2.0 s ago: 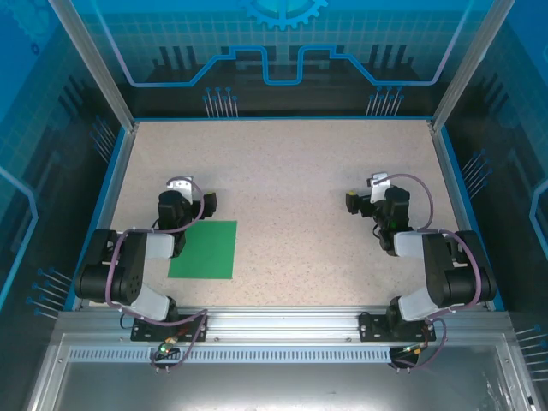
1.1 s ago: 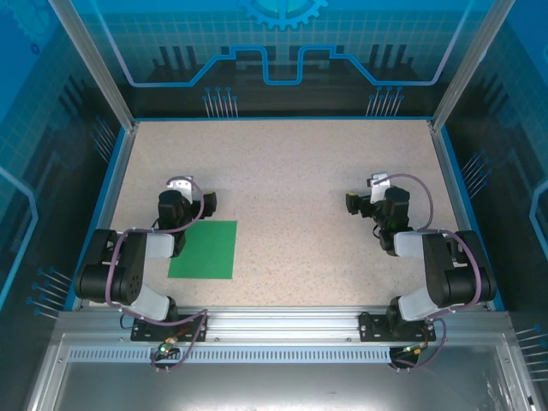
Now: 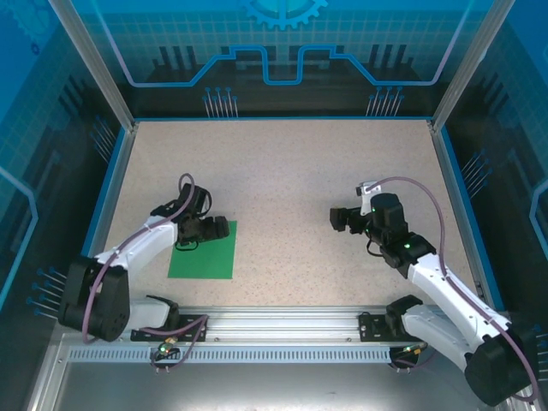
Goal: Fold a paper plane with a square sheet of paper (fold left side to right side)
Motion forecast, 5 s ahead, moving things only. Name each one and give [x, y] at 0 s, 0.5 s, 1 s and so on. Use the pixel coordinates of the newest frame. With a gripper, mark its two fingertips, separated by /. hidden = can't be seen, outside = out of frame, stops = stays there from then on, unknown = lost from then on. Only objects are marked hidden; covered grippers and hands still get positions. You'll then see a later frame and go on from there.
green square paper sheet: [203, 249] [203, 249] [240, 239] [278, 229] [285, 227] [286, 227] [284, 226] [293, 207] [290, 212] [289, 221] [284, 232]
robot's left gripper: [196, 236]/[222, 231] [201, 249]/[225, 244] [246, 233]/[268, 232] [280, 227]/[301, 226] [255, 227]/[273, 224] [258, 231]/[270, 229] [258, 231]/[270, 228] [242, 206]/[261, 204] [258, 197]/[269, 205] [267, 206]/[267, 206] [260, 229]/[260, 229]
robot's right gripper: [336, 209]/[365, 204] [337, 213]/[367, 208] [337, 213]/[368, 208] [331, 217]/[361, 215] [302, 218]/[330, 215] [289, 222]/[315, 218] [288, 227]/[297, 226] [295, 214]/[299, 212] [299, 220]/[301, 216] [305, 212]/[321, 201] [312, 220]/[327, 218]

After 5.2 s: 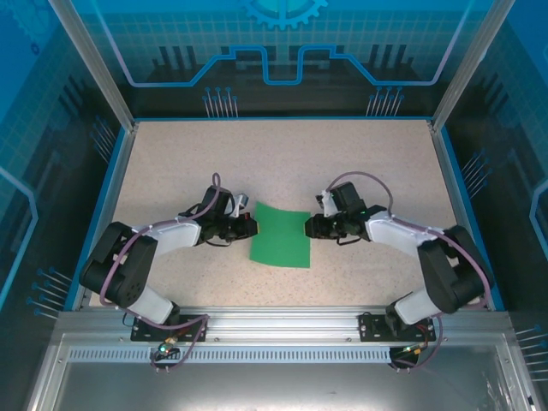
green square paper sheet: [281, 236] [286, 235] [290, 235] stops
robot's left gripper: [258, 231]/[258, 231] [260, 227]/[267, 225] [281, 227]/[289, 225] [285, 228]/[289, 227] [286, 229]/[289, 227] [272, 229]/[284, 227] [281, 235]/[290, 234] stops
robot's right gripper: [306, 231]/[312, 231] [301, 237]/[306, 237] [301, 236]/[308, 236] [297, 220]/[306, 223] [293, 230]/[293, 230] [304, 233]/[304, 233] [305, 233]/[309, 234] [319, 231]/[328, 231] stops

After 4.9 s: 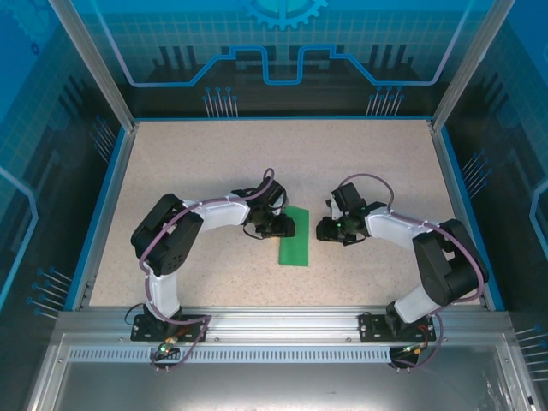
robot's left gripper: [280, 236]/[291, 236] [280, 236]/[291, 236] [280, 236]/[291, 236] [280, 236]/[291, 236] [280, 236]/[291, 236] [275, 232]/[290, 233] [292, 231]/[298, 231] [283, 240]/[289, 240] [275, 236]/[281, 236] [288, 237]/[293, 237] [286, 241]/[292, 240]
robot's right gripper: [320, 235]/[328, 236] [319, 234]/[327, 235] [319, 234]/[327, 235] [312, 233]/[314, 233] [305, 238]/[305, 238] [305, 239]/[305, 239] [305, 239]/[305, 239] [305, 239]/[305, 239] [304, 239]/[304, 239] [304, 239]/[304, 239] [303, 234]/[303, 234]

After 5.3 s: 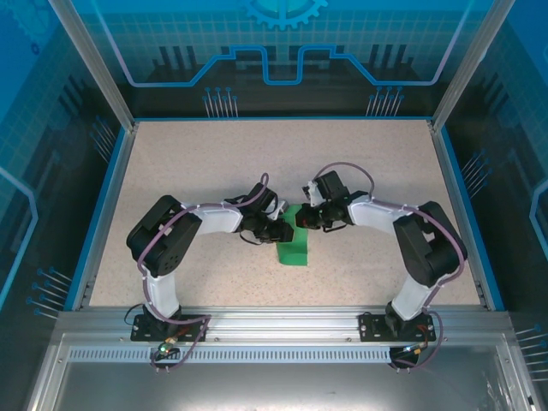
robot's left gripper: [287, 241]/[292, 241] [286, 244]/[291, 244] [286, 264]/[291, 266] [285, 255]/[291, 256] [288, 262]/[294, 263] [286, 274]/[291, 275] [289, 244]/[295, 245] [289, 251]/[295, 251] [289, 250]/[294, 250] [289, 250]/[294, 250] [289, 241]/[296, 241]
robot's right gripper: [297, 223]/[297, 223] [295, 226]/[295, 226] [295, 226]/[295, 226] [295, 226]/[295, 226] [295, 226]/[295, 226] [295, 228]/[295, 228] [296, 228]/[296, 228] [295, 225]/[297, 225] [307, 238]/[308, 238] [306, 259]/[307, 259] [306, 259]/[307, 259]

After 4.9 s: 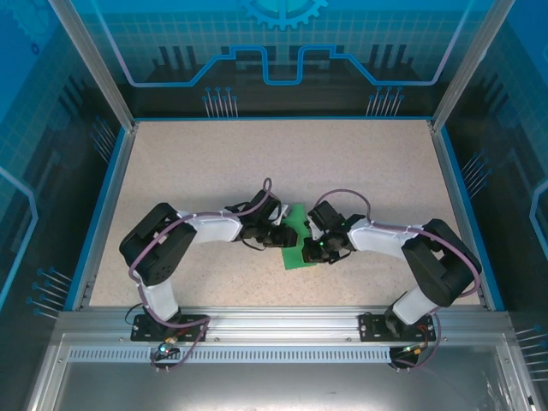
robot's left gripper: [288, 243]/[295, 243] [288, 239]/[294, 239] [278, 218]/[284, 216] [272, 215]/[279, 214] [282, 218]/[288, 217] [280, 208]/[286, 206] [272, 213]/[280, 211] [275, 246]/[281, 244] [279, 250]/[285, 248] stops
robot's right gripper: [306, 259]/[307, 259] [307, 259]/[308, 259] [307, 258]/[308, 258] [306, 258]/[306, 258] [305, 258]/[306, 258] [297, 260]/[299, 260] [305, 240]/[320, 240] [313, 246]/[329, 248] [311, 246]/[327, 249] [303, 249]/[315, 252] [298, 248]/[307, 252]

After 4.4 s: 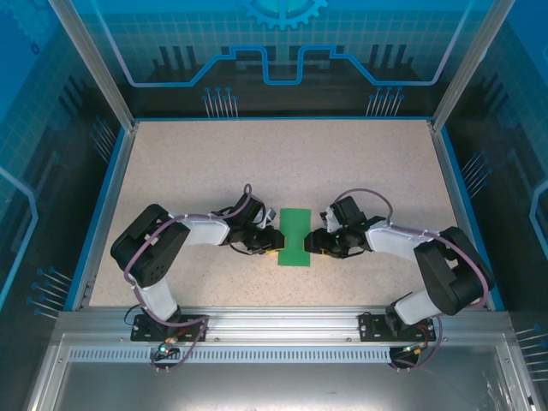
robot's left gripper: [279, 250]/[285, 248] [279, 250]/[285, 248] [271, 244]/[282, 244] [274, 255]/[289, 265] [294, 252]/[311, 266] [294, 250]/[311, 264] [299, 254]/[307, 262] [302, 257]/[302, 257] [294, 252]/[294, 252] [285, 245]/[285, 245] [282, 244]/[282, 244]
robot's right gripper: [305, 248]/[318, 251] [299, 249]/[309, 252] [297, 245]/[305, 249] [293, 226]/[301, 231] [292, 224]/[301, 229] [292, 226]/[301, 231] [292, 226]/[300, 231] [292, 223]/[300, 228] [297, 202]/[310, 209] [306, 244]/[308, 244] [305, 259]/[306, 260]

